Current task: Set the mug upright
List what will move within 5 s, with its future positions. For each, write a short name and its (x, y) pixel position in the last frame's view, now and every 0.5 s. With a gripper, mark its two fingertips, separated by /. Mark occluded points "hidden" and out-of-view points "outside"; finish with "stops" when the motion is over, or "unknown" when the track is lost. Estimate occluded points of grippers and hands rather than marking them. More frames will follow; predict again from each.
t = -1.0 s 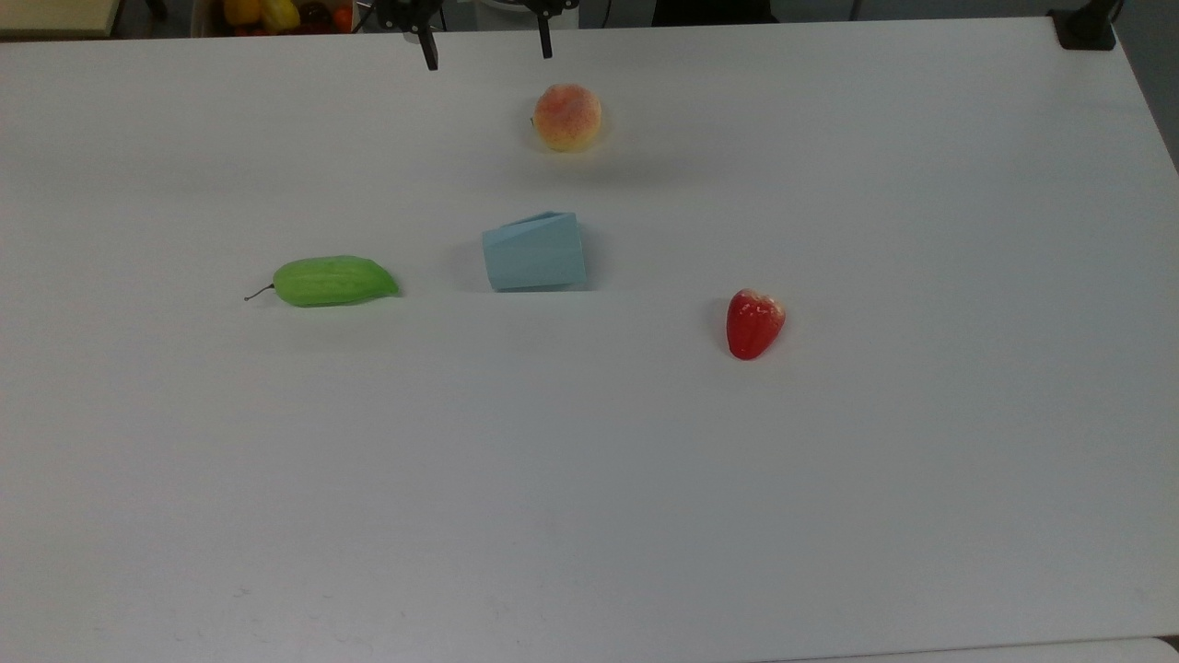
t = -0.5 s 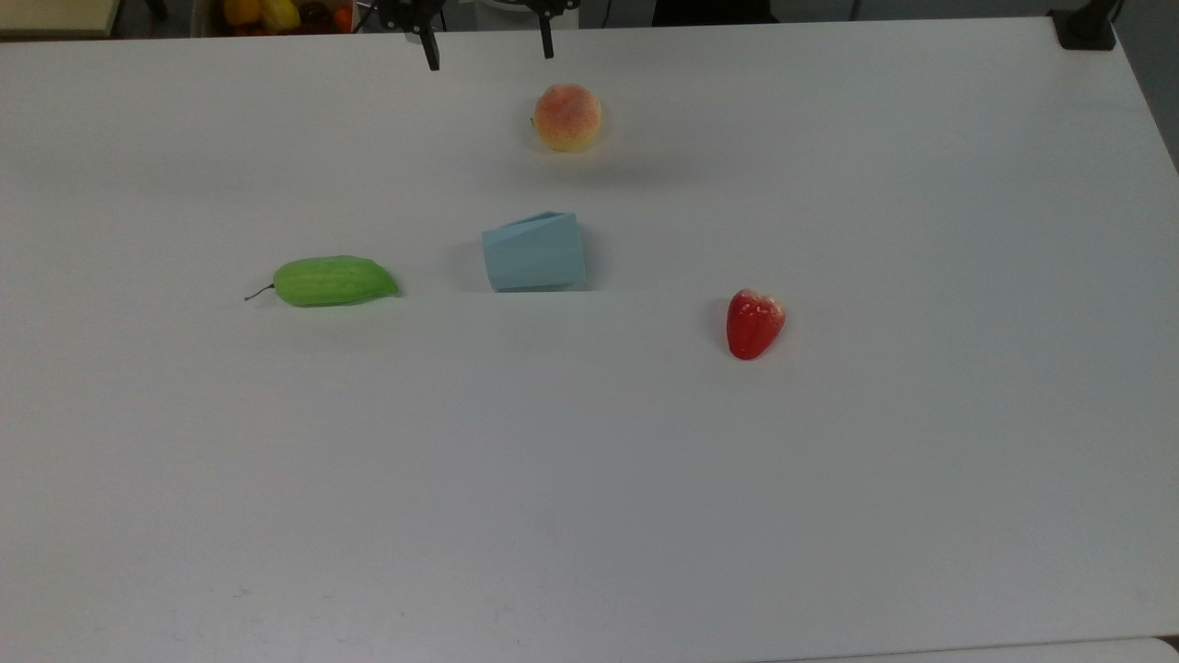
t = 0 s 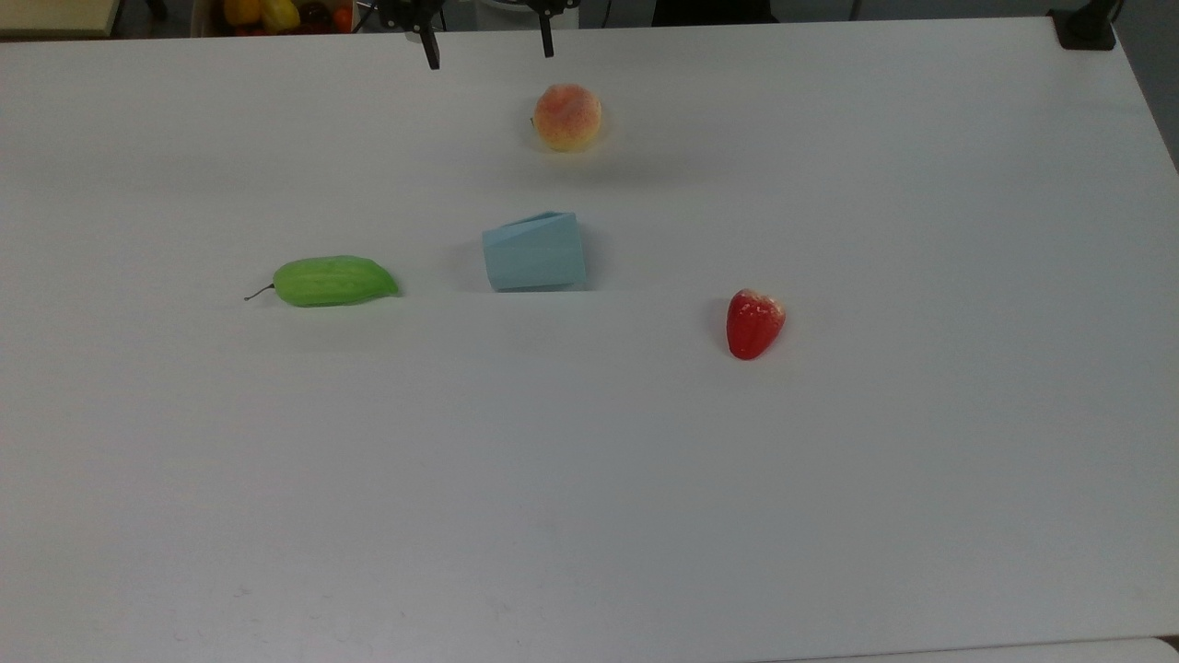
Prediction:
light blue faceted mug: (534, 252) (534, 252) (534, 252) (534, 252) (534, 252) (534, 252) (534, 252) (526, 253) (539, 245) (566, 242) (564, 261)
gripper: (441, 62)/(543, 51) (446, 64)/(548, 53) (497, 62)/(598, 49) (532, 95)/(625, 109) (541, 177)/(619, 203) (540, 214)/(609, 238) (509, 227)/(572, 249) (503, 237)/(533, 247) (508, 239)/(513, 242) (537, 240)/(544, 241) (513, 265)/(520, 265)

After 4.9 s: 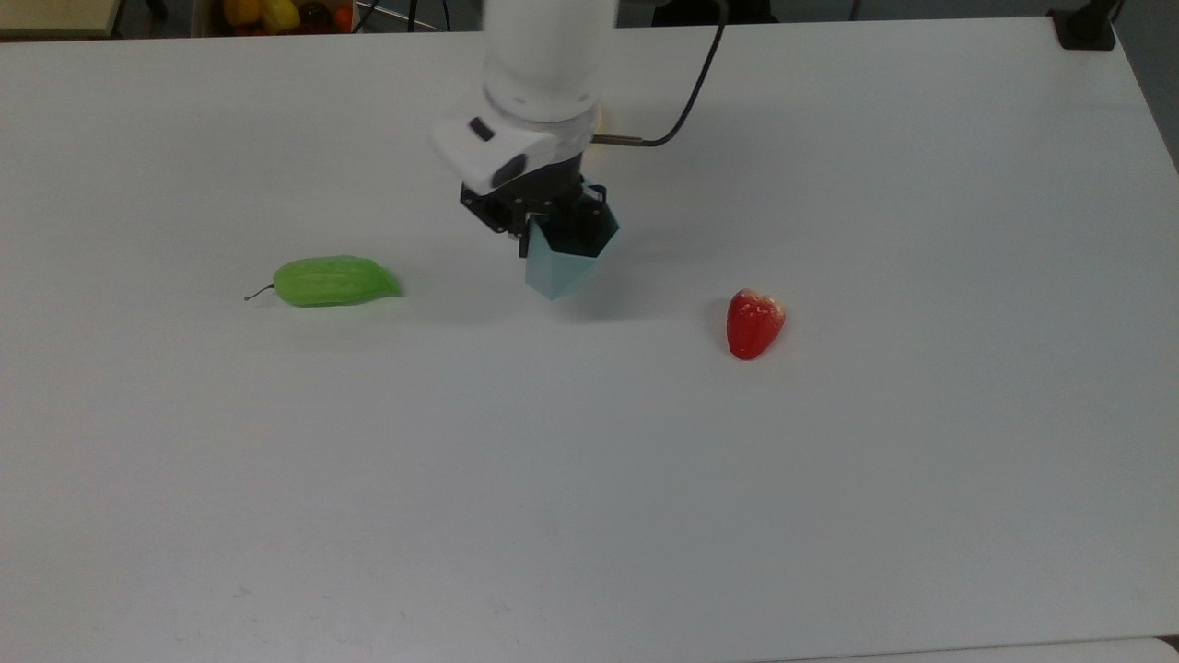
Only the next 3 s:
light blue faceted mug: (567, 247) (555, 298) (551, 321) (559, 320) stops
gripper: (526, 252)/(534, 253) (508, 312)/(515, 312) (518, 337)/(525, 336) (495, 340)/(550, 332) (474, 282)/(566, 273) (510, 49)/(611, 55) outside

